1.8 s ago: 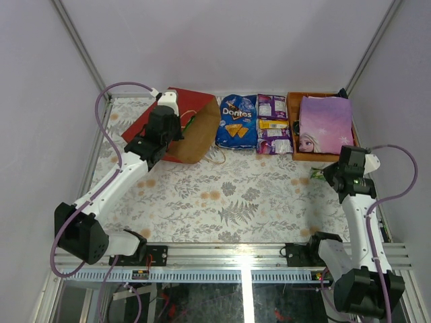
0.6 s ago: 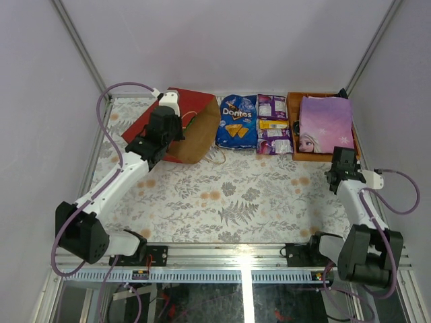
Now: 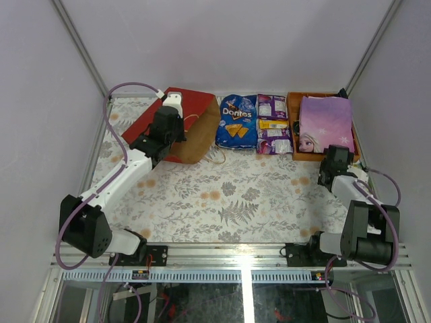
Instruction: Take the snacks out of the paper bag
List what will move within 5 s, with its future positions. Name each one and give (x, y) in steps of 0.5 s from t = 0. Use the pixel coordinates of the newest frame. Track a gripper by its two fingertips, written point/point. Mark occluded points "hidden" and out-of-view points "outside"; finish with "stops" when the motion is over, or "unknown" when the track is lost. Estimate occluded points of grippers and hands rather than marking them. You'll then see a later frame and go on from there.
robot's right gripper: (327, 154)/(323, 174) (332, 126)/(336, 145) (231, 129)/(247, 134) (184, 136)/(197, 140) (178, 125)/(192, 132) (179, 121)/(192, 130) (182, 127)/(182, 127) (194, 134)/(194, 134) (204, 133)/(204, 133) (182, 118)/(194, 124) (190, 119)/(200, 125)

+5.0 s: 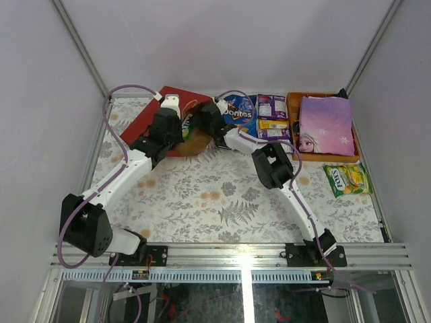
green Fox's candy packet: (183, 127) (185, 128) (200, 131) (230, 134) (243, 148) (241, 173) (248, 187) (260, 186) (266, 183) (267, 180) (269, 177)
robot's left gripper: (178, 131)/(179, 131) (178, 131)/(179, 131) (178, 131)/(178, 131) (178, 131)/(178, 132) (184, 130)/(184, 130) (184, 134)/(184, 134) (180, 129)/(180, 129) (173, 123)/(173, 123) (173, 122)/(173, 122) (172, 126)/(187, 124) (193, 124)/(216, 129)
robot's right gripper: (190, 119)/(200, 125) (192, 123)/(193, 123) (205, 131)/(205, 131) (236, 126)/(236, 126) (247, 135)/(247, 135) (240, 166)/(240, 166) (260, 185)/(260, 185) (279, 172)/(289, 175) (257, 169)/(274, 172) (254, 176)/(273, 178) (259, 168)/(277, 173)

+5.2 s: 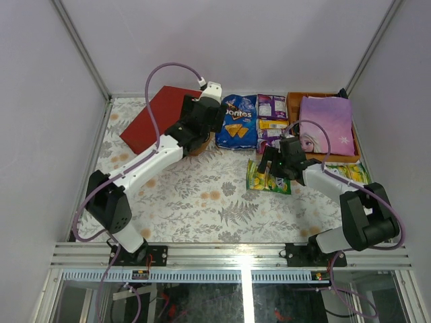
red paper bag: (172, 122) (172, 122) (172, 122) (172, 124) (172, 131) (171, 134) (170, 142) stops
purple Fox's candy packet: hidden hidden hidden hidden (171, 144) (172, 147) (168, 154) (167, 156) stops
robot's left gripper: (191, 114)/(213, 119) (192, 108)/(210, 113) (189, 113)/(199, 116) (192, 126)/(192, 126) (182, 131)/(182, 131) (172, 146)/(172, 146) (167, 149)/(167, 149) (164, 151)/(164, 151) (163, 152)/(163, 152) (162, 152)/(162, 152) (161, 156)/(161, 156)
robot's right gripper: (258, 170)/(276, 174) (256, 170)/(274, 175) (255, 171)/(272, 175) (254, 171)/(271, 175) (235, 169)/(252, 170) (208, 150)/(226, 145) (193, 153)/(198, 137) (177, 151)/(176, 138) (169, 159)/(167, 148) (181, 164)/(179, 141) (171, 157)/(170, 139)

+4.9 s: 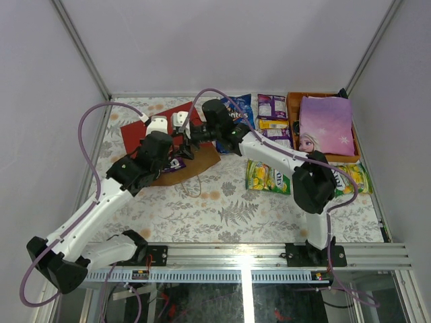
red paper bag: (170, 144) (170, 144) (170, 145) (170, 145) (171, 145) (170, 143) (166, 136) (167, 125) stops
purple Fox's candy packet: (166, 157) (166, 157) (166, 157) (166, 157) (166, 157) (166, 156) (161, 148) (160, 137) (164, 134) stops
robot's left gripper: (161, 155)/(162, 155) (147, 156)/(172, 156) (121, 163)/(143, 148) (112, 158)/(124, 140) (120, 148)/(130, 133) (127, 136)/(129, 133) (127, 122)/(127, 122) (137, 95)/(137, 94) (116, 110)/(125, 98) (147, 166)/(152, 156) (154, 156)/(158, 148)
robot's right gripper: (171, 156)/(170, 137) (166, 146)/(166, 146) (173, 130)/(173, 130) (179, 128)/(179, 128) (181, 132)/(181, 132) (180, 133)/(180, 133) (162, 127)/(162, 127) (160, 125)/(160, 125) (161, 118)/(161, 118) (165, 123)/(165, 123) (168, 127)/(169, 127)

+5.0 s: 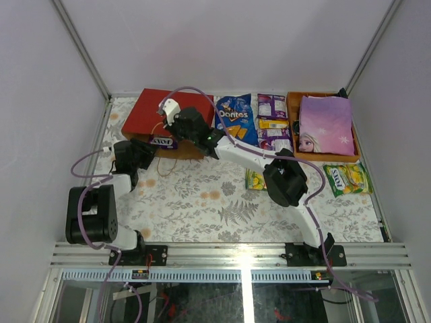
robot's left gripper: (154, 154)/(158, 146) (152, 151)/(155, 143) (154, 146)/(157, 139) (154, 146)/(156, 139) (154, 143)/(154, 143) (150, 150)/(150, 150) (147, 162)/(147, 161) (154, 158)/(156, 153) (152, 148)/(154, 143) (152, 142)/(153, 138) (151, 143)/(151, 143)
robot's right gripper: (168, 127)/(169, 127) (171, 127)/(171, 127) (160, 125)/(165, 119) (173, 130)/(186, 120) (207, 100)/(215, 96) (207, 105)/(222, 94) (209, 113)/(225, 107) stops

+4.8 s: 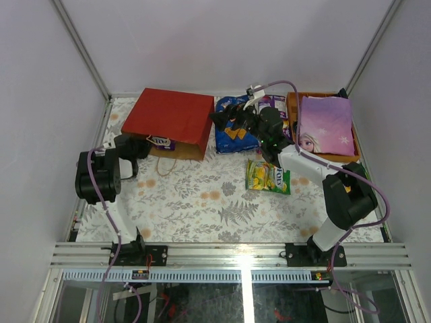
purple Fox's candy packet: (161, 137) (165, 156) (185, 180) (233, 165) (222, 188) (212, 194) (214, 193) (217, 191) stops
robot's left gripper: (151, 140)/(151, 140) (160, 160)/(160, 160) (180, 174)/(180, 174) (223, 168)/(223, 168) (224, 177)/(224, 177) (195, 182)/(195, 182) (205, 185)/(205, 185) (204, 177)/(219, 170) (169, 178)/(179, 170) (163, 170)/(165, 166) (166, 148)/(166, 145)
robot's right gripper: (210, 114)/(226, 107) (211, 109)/(227, 103) (211, 110)/(227, 102) (211, 111)/(228, 104) (214, 108)/(232, 99) (214, 109)/(232, 101) (213, 110)/(231, 102) (212, 111)/(230, 103) (213, 111)/(230, 104) (214, 109)/(232, 101) (179, 127)/(194, 110)

